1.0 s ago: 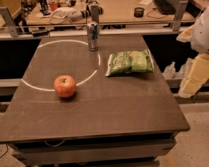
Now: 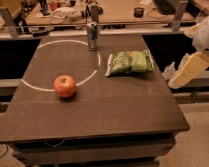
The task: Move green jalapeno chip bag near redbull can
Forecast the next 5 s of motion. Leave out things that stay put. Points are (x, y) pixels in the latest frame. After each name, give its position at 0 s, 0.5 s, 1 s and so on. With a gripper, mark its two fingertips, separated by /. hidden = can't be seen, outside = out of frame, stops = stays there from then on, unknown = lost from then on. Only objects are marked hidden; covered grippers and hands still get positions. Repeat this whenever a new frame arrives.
robot gripper: (171, 85)/(185, 33) (165, 77)/(186, 32) (158, 69)/(177, 34) (152, 69)/(168, 37) (147, 69)/(161, 40) (143, 70)/(155, 41) (137, 69)/(150, 40) (134, 69)/(145, 40) (133, 69)/(145, 41) (133, 71)/(144, 44) (131, 72)/(140, 50)

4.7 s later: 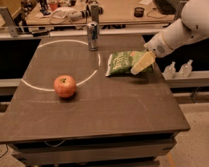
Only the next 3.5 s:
green jalapeno chip bag: (130, 63) (129, 63) (130, 62) (132, 56) (130, 50) (126, 46) (121, 44) (120, 43)
robot gripper: (133, 72)/(144, 46) (131, 73)/(138, 53) (130, 71)/(136, 57) (133, 64)/(137, 53) (131, 59)/(135, 49) (127, 55)/(131, 45) (123, 52)/(127, 43) (121, 51)/(125, 42)

